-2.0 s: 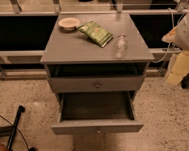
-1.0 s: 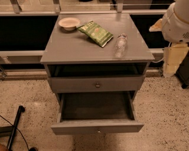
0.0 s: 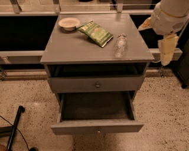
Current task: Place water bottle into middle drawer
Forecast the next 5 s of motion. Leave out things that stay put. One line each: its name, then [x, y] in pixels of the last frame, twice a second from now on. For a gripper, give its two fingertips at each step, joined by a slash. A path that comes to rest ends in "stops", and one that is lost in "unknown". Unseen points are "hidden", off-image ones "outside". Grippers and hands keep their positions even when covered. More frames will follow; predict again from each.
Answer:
robot gripper with yellow fingers: [138, 29]/[164, 65] [127, 28]/[157, 56] [121, 27]/[153, 51] [121, 23]/[154, 46] [119, 22]/[155, 39] [116, 29]/[151, 40] [113, 36]/[146, 42] [114, 41]/[137, 44] [115, 45]/[130, 47] [113, 46]/[127, 48] [112, 45]/[125, 49]

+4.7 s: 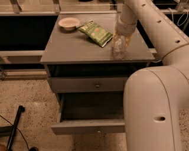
clear plastic water bottle: [120, 47] [119, 47] [119, 49] [121, 52] [127, 57] [134, 63] [143, 72] [148, 83] [141, 86] [136, 81] [135, 88]
robot gripper with yellow fingers: [113, 46]/[126, 48] [112, 45]/[125, 49] [113, 44]/[126, 52] [116, 45]/[128, 57] [122, 49]/[133, 61] [129, 55]/[139, 68] [137, 65]/[148, 78] [143, 75]/[152, 90] [138, 78]/[144, 93] [133, 73]/[137, 88] [132, 81]/[134, 94]

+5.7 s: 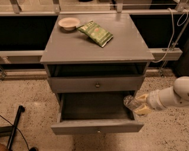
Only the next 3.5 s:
clear plastic water bottle: [135, 106] [132, 107] [122, 109] [117, 108] [114, 107] [114, 110] [115, 113] [113, 115]
robot gripper with yellow fingers: [134, 100]/[133, 111] [131, 101]/[131, 112] [122, 102]/[121, 113] [116, 102]/[115, 113] [113, 102]/[112, 112] [113, 104]/[111, 113] [114, 108]/[111, 116] [114, 103]/[111, 119]

